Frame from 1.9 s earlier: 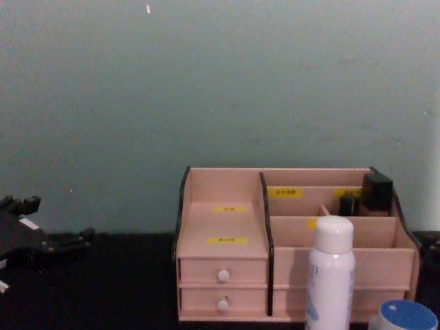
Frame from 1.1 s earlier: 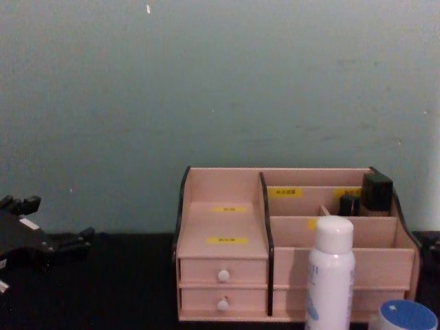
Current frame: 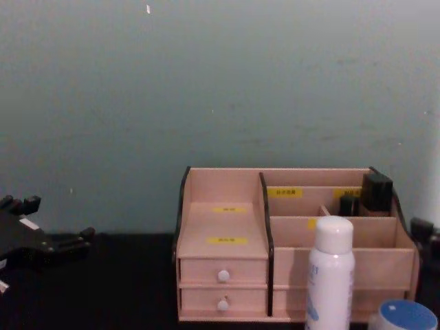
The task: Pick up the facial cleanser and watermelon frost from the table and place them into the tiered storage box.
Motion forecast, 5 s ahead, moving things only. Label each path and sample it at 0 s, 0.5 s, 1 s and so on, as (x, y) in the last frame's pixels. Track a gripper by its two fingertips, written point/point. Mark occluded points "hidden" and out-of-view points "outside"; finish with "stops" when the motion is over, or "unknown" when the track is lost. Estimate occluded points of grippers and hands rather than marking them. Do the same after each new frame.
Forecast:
white spray bottle: (331, 280) (331, 280) (331, 280) (331, 280) (331, 280) (331, 280) (331, 280) (332, 280) (333, 275) (333, 251) (330, 208)
robot's right gripper: (414, 222)/outside (368, 272)/(409, 232) (339, 295)/(379, 257) (323, 291)/(363, 258) (313, 282)/(352, 252) (310, 280)/(349, 252) (310, 280)/(349, 252) (316, 274)/(341, 256) (317, 272)/(340, 256) (321, 227)/(343, 213) (321, 144)/(346, 136)

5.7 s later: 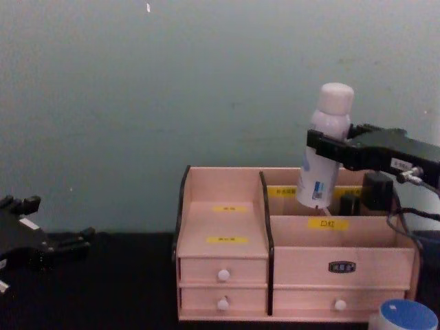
white spray bottle: (325, 146) (319, 159) (313, 172) (307, 184) (307, 190) (306, 191) stops
robot's right gripper: (314, 133)/(339, 125) (305, 141)/(330, 133) (298, 159)/(322, 151) (294, 176)/(318, 168) (294, 181)/(318, 173) (291, 181)/(322, 171) (288, 178)/(328, 164) (329, 163)/(370, 147) (396, 209)/(434, 188) (416, 292)/outside (403, 321)/(439, 292)

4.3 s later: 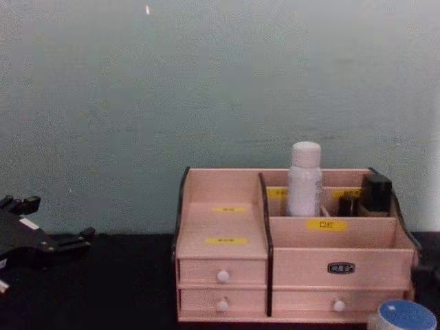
clear jar with blue lid: (404, 326) (404, 326) (404, 326) (404, 326) (404, 326) (404, 326) (404, 326) (403, 326) (402, 326) (395, 315) (369, 286)
robot's right gripper: (415, 269)/outside (407, 313)/outside (401, 328)/(438, 299) (400, 329)/(436, 302) outside/(432, 304) outside/(428, 307) outside/(428, 307) outside/(422, 310) outside/(422, 310) (396, 315)/(420, 296) (368, 278)/(390, 258)

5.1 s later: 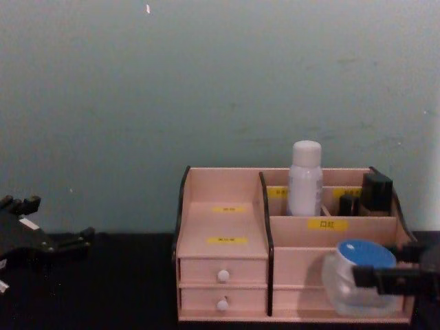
clear jar with blue lid: (361, 278) (308, 243) (268, 222) (249, 217) (230, 212) (223, 211) (225, 212) stops
robot's right gripper: (357, 268)/(379, 249) (300, 231)/(324, 212) (260, 211)/(285, 194) (234, 197)/(259, 183) (215, 197)/(241, 185) (213, 198)/(239, 187) (215, 200)/(241, 190) (216, 201)/(241, 191) (211, 204)/(247, 189) (222, 182)/(259, 166) (315, 208)/(345, 189)

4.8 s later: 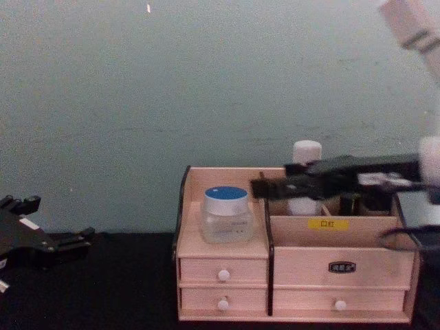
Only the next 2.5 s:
robot's right gripper: (257, 184)/(290, 168) (409, 206)/outside outside outside outside outside

